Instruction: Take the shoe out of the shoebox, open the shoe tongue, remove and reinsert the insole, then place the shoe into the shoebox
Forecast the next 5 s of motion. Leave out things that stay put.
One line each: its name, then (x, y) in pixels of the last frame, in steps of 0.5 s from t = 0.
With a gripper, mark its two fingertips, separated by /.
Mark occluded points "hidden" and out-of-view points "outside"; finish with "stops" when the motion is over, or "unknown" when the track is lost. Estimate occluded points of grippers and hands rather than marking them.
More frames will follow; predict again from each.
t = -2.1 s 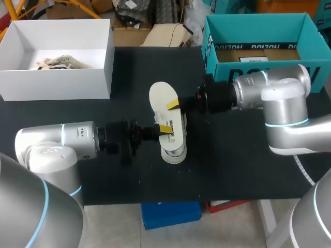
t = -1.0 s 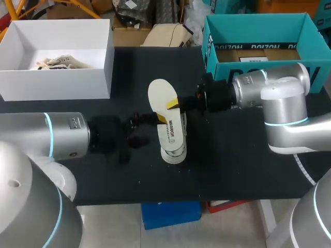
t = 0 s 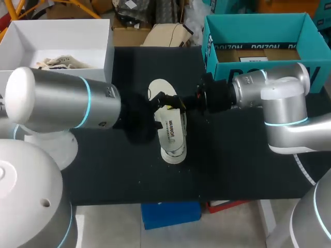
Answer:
robot's left gripper: (184, 108)/(164, 125) (194, 111)/(168, 124) (188, 112)/(157, 117) (189, 115)/(157, 118) (188, 120)/(156, 125) (182, 110)/(152, 115) (170, 91)/(141, 95) (163, 79)/(135, 83) (166, 77)/(138, 81) (176, 89)/(147, 93) (183, 109)/(153, 114)

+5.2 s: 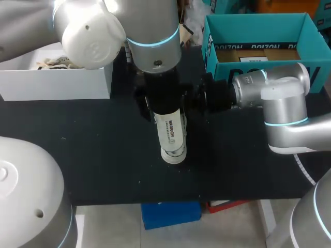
robot's left gripper: (185, 114)/(155, 119) (178, 119)/(148, 125) (165, 119)/(142, 127) (158, 119)/(142, 128) (150, 126)/(142, 136) (147, 126)/(144, 138) (151, 126)/(148, 138) (150, 120)/(152, 133) (158, 112)/(160, 123) (166, 114)/(166, 122) (170, 118)/(170, 120)

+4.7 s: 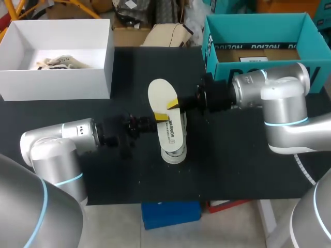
white insole: (167, 114) (167, 115) (168, 114) (164, 122) (158, 131) (158, 134) (152, 142) (152, 143) (152, 143) (153, 145) (154, 150)
robot's left gripper: (167, 118)/(167, 123) (171, 119)/(171, 119) (171, 118)/(171, 119) (168, 124)/(168, 125) (161, 135)/(161, 136) (161, 138)/(161, 139) (154, 149)/(153, 149) (153, 150)/(153, 150) (155, 148)/(155, 149) (155, 147)/(155, 147) (157, 153)/(157, 154)
robot's right gripper: (166, 107)/(166, 108) (166, 107)/(167, 108) (167, 103)/(168, 108) (175, 94)/(182, 109) (191, 92)/(201, 107) (193, 93)/(203, 107) (194, 94)/(206, 109) (197, 94)/(209, 109) stops

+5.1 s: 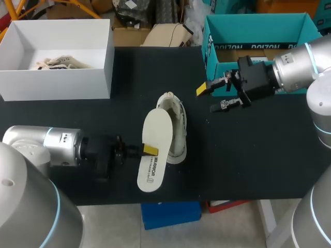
white insole: (155, 149) (156, 155) (154, 160) (151, 164) (151, 164) (151, 164) (151, 165) (148, 166) (147, 162) (152, 154) (158, 149)
robot's left gripper: (157, 153)/(157, 154) (158, 158)/(159, 159) (156, 163)/(156, 164) (154, 167)/(154, 169) (154, 167)/(154, 169) (154, 168)/(154, 169) (153, 167)/(153, 168) (150, 170)/(150, 171) (149, 166)/(148, 167) (153, 158)/(152, 159) (164, 152)/(163, 153)
robot's right gripper: (197, 94)/(209, 109) (198, 94)/(210, 108) (208, 98)/(224, 110) (221, 107)/(238, 118) (224, 120)/(245, 121) (224, 124)/(247, 123) stops

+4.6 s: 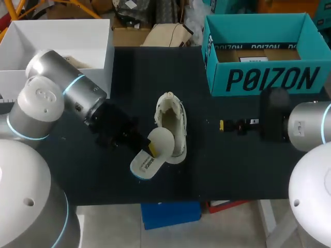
white insole: (154, 152) (159, 148) (165, 143) (169, 138) (172, 134) (172, 138) (172, 137) (173, 135) (173, 131) (173, 127) (173, 125)
robot's left gripper: (155, 156)/(154, 157) (165, 152)/(163, 153) (167, 149)/(166, 150) (173, 141)/(172, 142) (176, 135)/(174, 136) (181, 132)/(168, 145) (174, 142)/(166, 149) (170, 144)/(169, 145) (171, 137)/(171, 138) (171, 131)/(170, 131) (179, 125)/(170, 133)

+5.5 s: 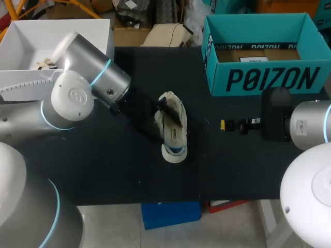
robot's left gripper: (183, 127)/(166, 142) (176, 135)/(173, 137) (174, 134)/(174, 134) (177, 139)/(177, 140) (187, 130)/(175, 140) (180, 127)/(167, 133) (177, 139)/(177, 139) (179, 144)/(179, 144) (188, 147)/(188, 148) (190, 135)/(190, 135) (163, 117)/(163, 117)

